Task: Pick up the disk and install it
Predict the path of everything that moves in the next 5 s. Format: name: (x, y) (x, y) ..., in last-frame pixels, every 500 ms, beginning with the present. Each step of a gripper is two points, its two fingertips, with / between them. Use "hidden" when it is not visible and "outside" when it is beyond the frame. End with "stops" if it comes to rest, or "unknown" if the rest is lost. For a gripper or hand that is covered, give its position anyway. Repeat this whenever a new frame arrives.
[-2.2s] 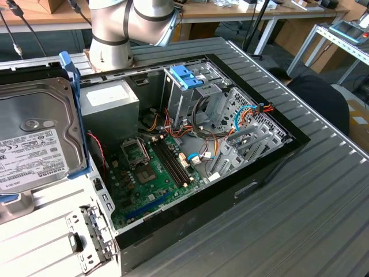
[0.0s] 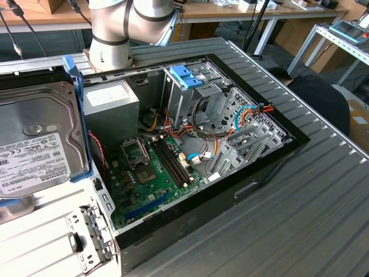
hard disk in blue caddy: (14, 136) (14, 137) (15, 139) (15, 140) (16, 141) (17, 143) (17, 145) (18, 147) (18, 148) (20, 150) (20, 152)
gripper: outside outside outside outside outside outside outside outside outside outside/(1, 164) outside/(1, 166)

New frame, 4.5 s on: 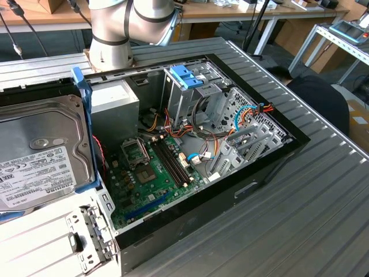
hard disk in blue caddy: (20, 150) (20, 152) (21, 154) (22, 155) (22, 157) (23, 158) (24, 160) (24, 162) (25, 164) (29, 164) (37, 162)
gripper: outside/(1, 164) outside/(1, 166) outside/(2, 168) outside/(3, 170) outside/(3, 172) outside/(4, 173) outside/(5, 175) (0, 148)/(5, 176) (1, 150)/(6, 179) (2, 152)/(8, 181) (14, 149)/(20, 178)

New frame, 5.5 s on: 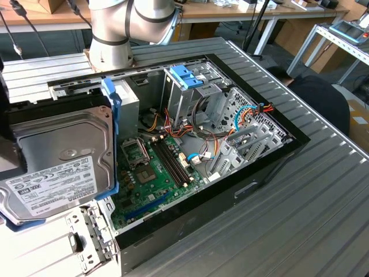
hard disk in blue caddy: (46, 160) (51, 159) (55, 157) (60, 156) (63, 155) (67, 153) (70, 152) (73, 152) (76, 150) (79, 149) (83, 148)
gripper: (24, 146)/(31, 174) (32, 144)/(39, 172) (37, 143)/(44, 170) (42, 141)/(49, 168) (45, 140)/(53, 167) (50, 139)/(58, 165) (53, 138)/(62, 164) (56, 137)/(65, 163) (60, 136)/(69, 162) (64, 135)/(73, 160) (66, 134)/(75, 159)

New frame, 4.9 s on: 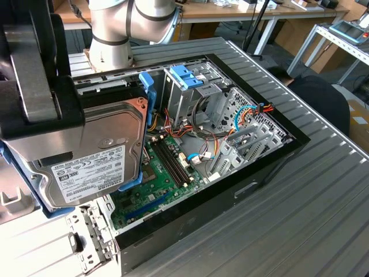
hard disk in blue caddy: (82, 148) (85, 147) (89, 146) (92, 145) (95, 144) (97, 144) (100, 143) (103, 142) (106, 141) (108, 140) (114, 139)
gripper: (66, 135)/(75, 160) (69, 134)/(78, 158) (73, 133)/(82, 157) (78, 131)/(87, 155) (81, 130)/(90, 154) (83, 130)/(93, 154) (86, 129)/(96, 153) (89, 128)/(99, 152) (92, 127)/(102, 151) (94, 127)/(104, 150) (96, 126)/(107, 149)

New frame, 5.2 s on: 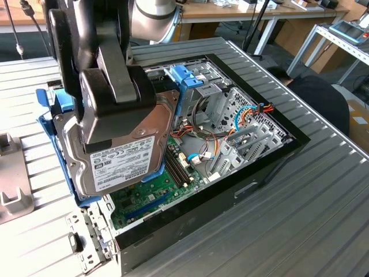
hard disk in blue caddy: (116, 138) (122, 137) (126, 136) (128, 135) (130, 135) (133, 134) (135, 134) (137, 133) (138, 133) (140, 133) (142, 133)
gripper: (98, 126)/(109, 148) (110, 122)/(121, 145) (112, 122)/(123, 144) (114, 122)/(125, 143) (116, 121)/(127, 143) (118, 121)/(129, 142) (120, 120)/(131, 142) (122, 120)/(133, 142) (123, 120)/(135, 141) (125, 120)/(136, 141) (127, 119)/(138, 140)

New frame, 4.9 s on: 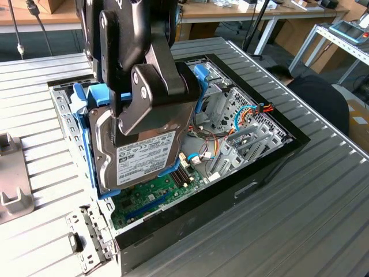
hard disk in blue caddy: (141, 133) (143, 132) (145, 132) (146, 132) (148, 132) (149, 132) (150, 131) (151, 131) (153, 131) stops
gripper: (126, 119)/(138, 141) (128, 119)/(139, 140) (129, 119)/(141, 140) (131, 118)/(142, 139) (132, 118)/(144, 139) (133, 118)/(145, 139) (134, 118)/(146, 139) (135, 118)/(147, 138) (137, 117)/(148, 138) stops

